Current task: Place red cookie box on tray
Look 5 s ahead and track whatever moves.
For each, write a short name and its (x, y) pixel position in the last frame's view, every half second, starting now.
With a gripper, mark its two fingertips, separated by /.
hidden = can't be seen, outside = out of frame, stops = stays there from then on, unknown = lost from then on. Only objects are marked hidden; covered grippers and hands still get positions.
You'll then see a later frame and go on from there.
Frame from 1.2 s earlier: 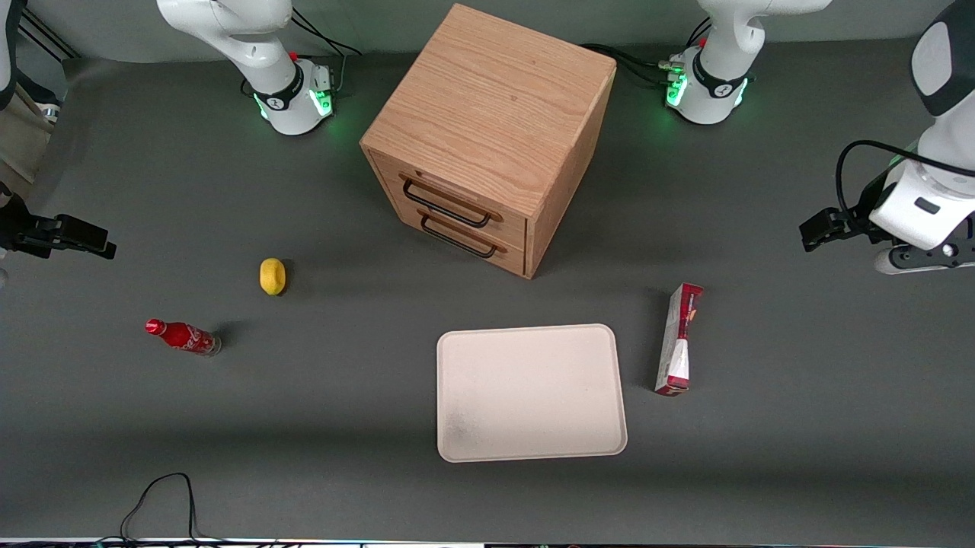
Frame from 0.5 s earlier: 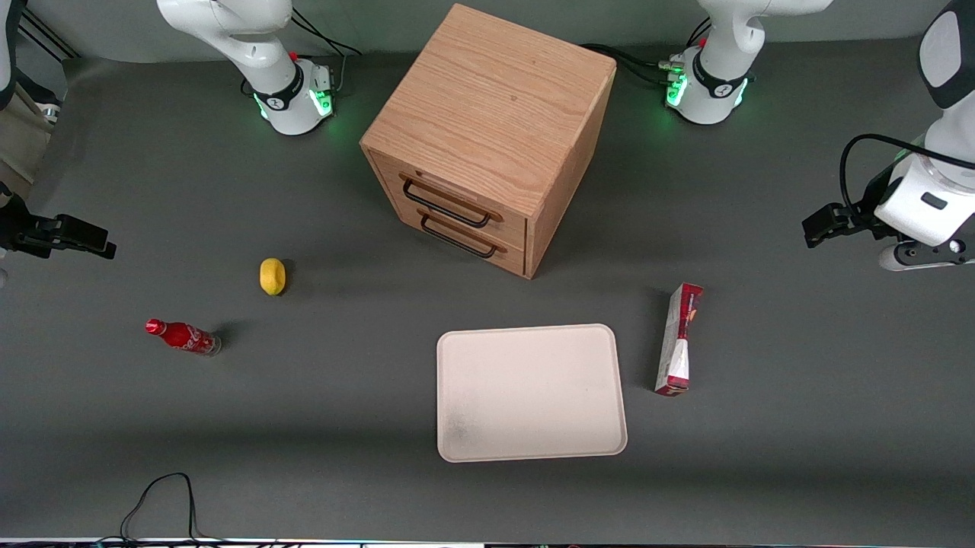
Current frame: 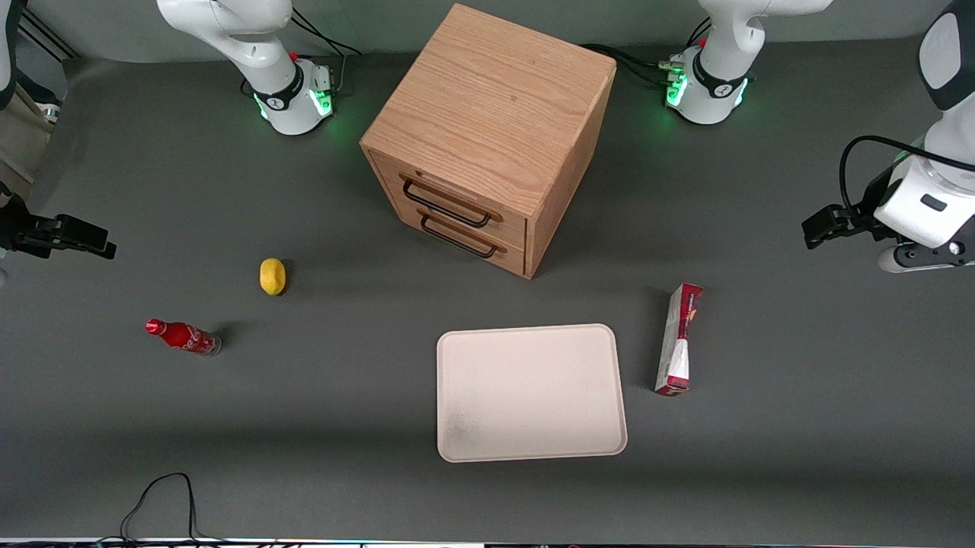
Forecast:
red cookie box: (679, 339) (679, 339) (679, 339) (679, 339) (679, 339) (679, 339) (679, 339) (679, 340) (688, 334) (730, 292) (725, 284)
gripper: (809, 244)/(870, 236) (797, 241)/(859, 235) (709, 247)/(772, 241) (701, 261)/(763, 257) (662, 316)/(711, 320) (651, 337)/(695, 343) (652, 340)/(694, 346) (665, 344)/(677, 345) (676, 345)/(679, 345) (737, 287)/(740, 287) (760, 263)/(764, 263)

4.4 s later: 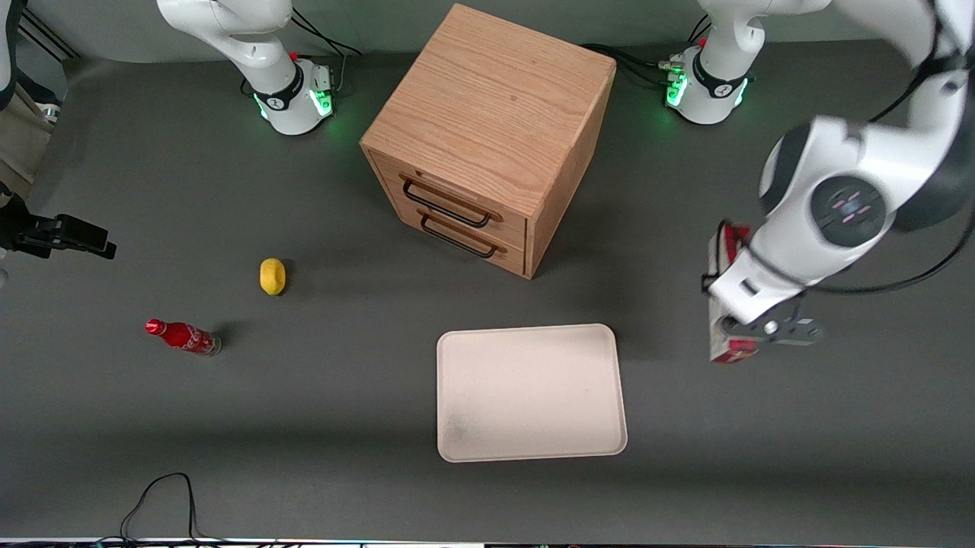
red cookie box: (731, 294) (726, 285) (720, 276) (690, 283) (589, 344) (601, 377) (603, 386) stops
gripper: (725, 302)/(728, 302) (762, 262)/(766, 262) (759, 265)/(762, 264) (676, 294)/(679, 294) (580, 354)/(583, 353) (601, 387)/(604, 386) (599, 393)/(601, 392) (591, 395)/(608, 392) (579, 396)/(622, 389) (583, 397)/(627, 389) (639, 365)/(692, 357)

